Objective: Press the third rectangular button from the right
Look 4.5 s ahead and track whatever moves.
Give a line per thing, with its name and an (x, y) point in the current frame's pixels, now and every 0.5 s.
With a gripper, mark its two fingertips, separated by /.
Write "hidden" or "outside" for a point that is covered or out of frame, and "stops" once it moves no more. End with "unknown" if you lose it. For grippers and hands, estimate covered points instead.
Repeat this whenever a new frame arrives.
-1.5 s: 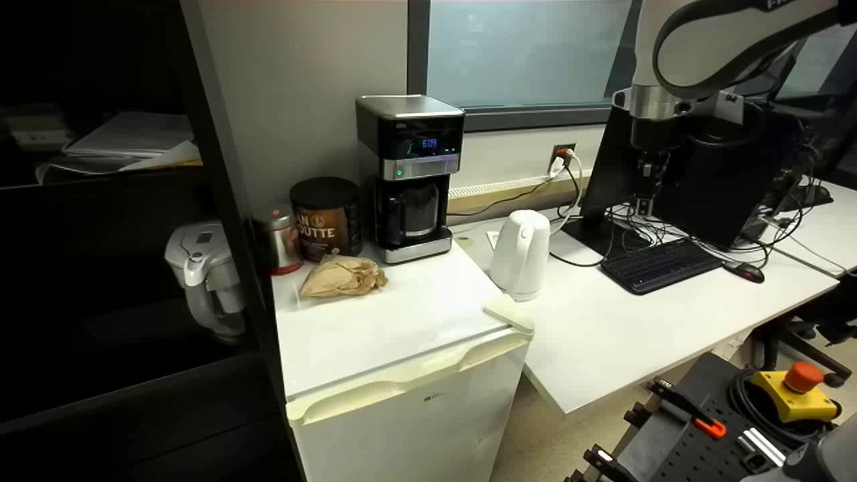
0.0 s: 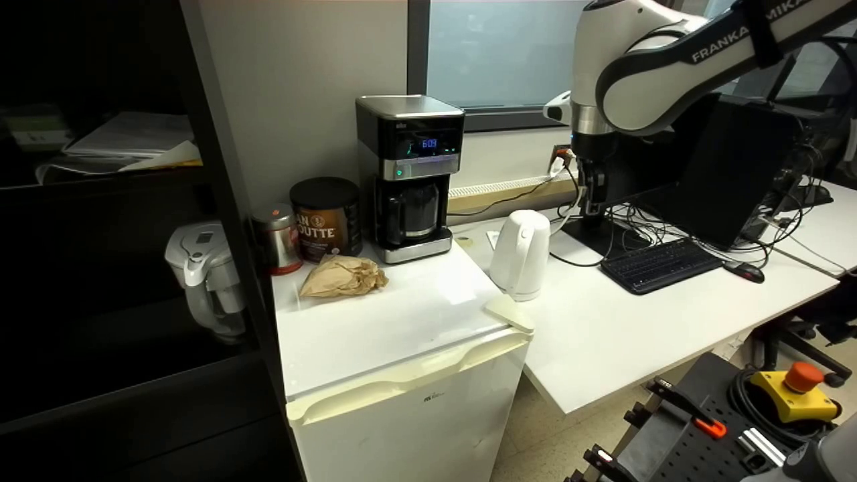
gripper: (583, 184)/(592, 211) (540, 181)/(547, 194) (501, 173)/(501, 173) (465, 173)/(466, 174) (447, 172)/(448, 173) (448, 160)/(449, 161) (448, 156)/(449, 157) (444, 160)/(445, 161) (441, 165)/(442, 165) (441, 173)/(442, 174)

